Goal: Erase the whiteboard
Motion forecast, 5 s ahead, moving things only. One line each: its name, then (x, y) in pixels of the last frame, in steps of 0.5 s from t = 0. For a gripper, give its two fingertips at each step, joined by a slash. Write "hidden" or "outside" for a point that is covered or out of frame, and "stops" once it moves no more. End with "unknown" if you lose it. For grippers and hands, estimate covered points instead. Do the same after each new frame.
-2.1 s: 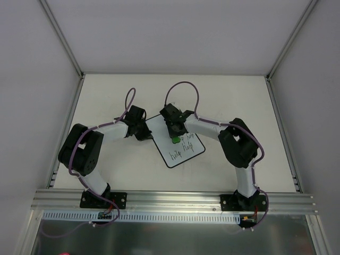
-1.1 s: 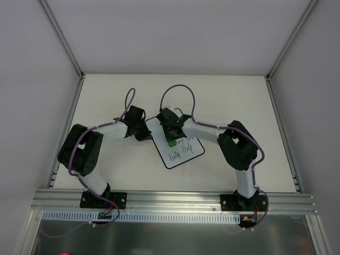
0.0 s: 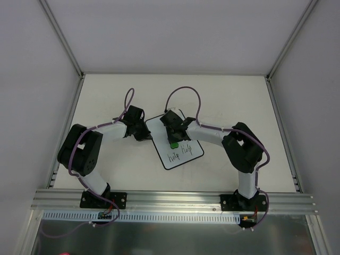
green eraser: (173, 142) (181, 140) (183, 138) (188, 131) (188, 132) (188, 136) (196, 137) (185, 143) (180, 146) (186, 155) (194, 151)
robot's right gripper: (172, 140)/(174, 139) (180, 138)/(182, 137) (182, 136)/(184, 135) (187, 129)/(190, 129) (187, 130)/(189, 130) (188, 134)/(191, 134) (195, 134)/(198, 134) (184, 141)/(186, 141) (178, 143)/(180, 142) (181, 154)/(184, 153) (197, 148)/(200, 148)

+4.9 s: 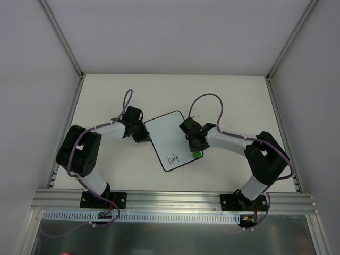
green eraser: (196, 151) (185, 150) (182, 149) (188, 149) (187, 141) (194, 137) (167, 148) (176, 152) (174, 156) (167, 160) (173, 160)
robot's right gripper: (195, 149)/(197, 149) (184, 147)/(186, 147) (181, 146)/(184, 146) (194, 147)/(197, 147) (181, 137)/(183, 137) (194, 134)/(196, 134) (166, 145)/(168, 145) (168, 150)/(171, 149) (184, 150)/(187, 150) (160, 159)/(163, 158) (178, 156)/(181, 155)

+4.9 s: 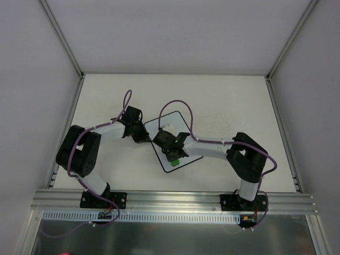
green eraser: (174, 159) (169, 160) (164, 161) (179, 157) (181, 154) (172, 153) (194, 148) (219, 149) (232, 145) (236, 143) (236, 143)
robot's left gripper: (150, 141)/(150, 141) (150, 141)/(150, 141) (151, 141)/(151, 141) (151, 141)/(151, 141) (151, 141)/(151, 141) (151, 141)/(151, 141) (151, 141)/(151, 141) (151, 141)/(151, 141) (148, 142)/(148, 142) (143, 144)/(145, 143) (131, 134)/(147, 127)
robot's right gripper: (172, 157)/(174, 156) (181, 155)/(184, 154) (161, 159)/(163, 158) (180, 153)/(183, 153) (185, 153)/(188, 152) (170, 150)/(172, 149) (197, 145)/(199, 146) (220, 148)/(223, 149) (236, 141)/(238, 142) (234, 140)/(240, 143) (237, 128)/(255, 136)

